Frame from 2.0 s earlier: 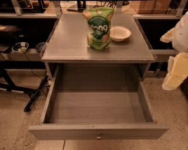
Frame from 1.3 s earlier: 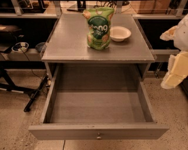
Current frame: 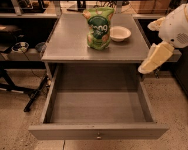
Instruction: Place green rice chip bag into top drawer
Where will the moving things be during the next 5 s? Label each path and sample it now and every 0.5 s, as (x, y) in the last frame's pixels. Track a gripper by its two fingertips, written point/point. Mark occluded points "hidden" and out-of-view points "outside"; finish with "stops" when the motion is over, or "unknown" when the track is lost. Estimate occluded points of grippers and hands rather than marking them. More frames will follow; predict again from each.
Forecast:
white robot gripper with yellow fingers: (141, 70)/(149, 27) (137, 67)/(149, 25) (134, 64)/(148, 24) (123, 59)/(137, 21) (114, 55)/(131, 16) (111, 52)/(130, 13) (111, 51)/(130, 11) (109, 47)/(127, 8) (107, 40)/(123, 4) (102, 36)/(116, 4) (99, 34)/(111, 5)

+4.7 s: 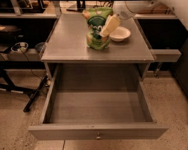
green rice chip bag: (98, 28) (98, 28) (98, 28) (97, 29) (96, 29) (95, 30) (95, 30) (94, 27) (94, 21) (93, 21) (92, 22)
white robot gripper with yellow fingers: (101, 35)/(114, 4) (99, 34)/(110, 5) (97, 34)/(107, 7) (96, 34)/(106, 8) (96, 32)/(103, 13) (96, 29)/(101, 19) (96, 28)/(99, 21) (96, 25)/(99, 19) (98, 18)/(100, 13) stops

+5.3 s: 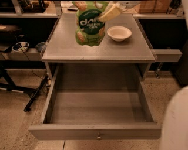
green rice chip bag: (91, 23) (99, 13) (104, 11) (108, 13) (111, 15) (113, 25) (115, 34) (116, 44) (116, 55) (116, 64) (117, 69)
white robot gripper with yellow fingers: (98, 19)/(101, 14) (106, 9)/(108, 4) (110, 7)/(112, 2) (111, 9)/(113, 4) (113, 11)/(115, 6) (114, 25)/(117, 18) (115, 36)/(118, 29) (115, 47)/(118, 39) (115, 57)/(118, 49) (115, 65)/(118, 58) (115, 70)/(118, 64)

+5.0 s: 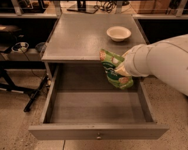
green rice chip bag: (117, 69) (116, 72) (114, 80) (113, 86) (113, 89) (113, 93) (112, 92) (113, 95) (114, 98) stops
white robot gripper with yellow fingers: (115, 70)/(118, 64) (114, 74)/(117, 67) (113, 82)/(116, 75) (113, 87)/(116, 81) (113, 91)/(115, 84) (113, 94)/(115, 87) (112, 93)/(115, 86) (109, 92)/(116, 75) (107, 91)/(117, 64) (108, 87)/(115, 68) (109, 83)/(112, 73)

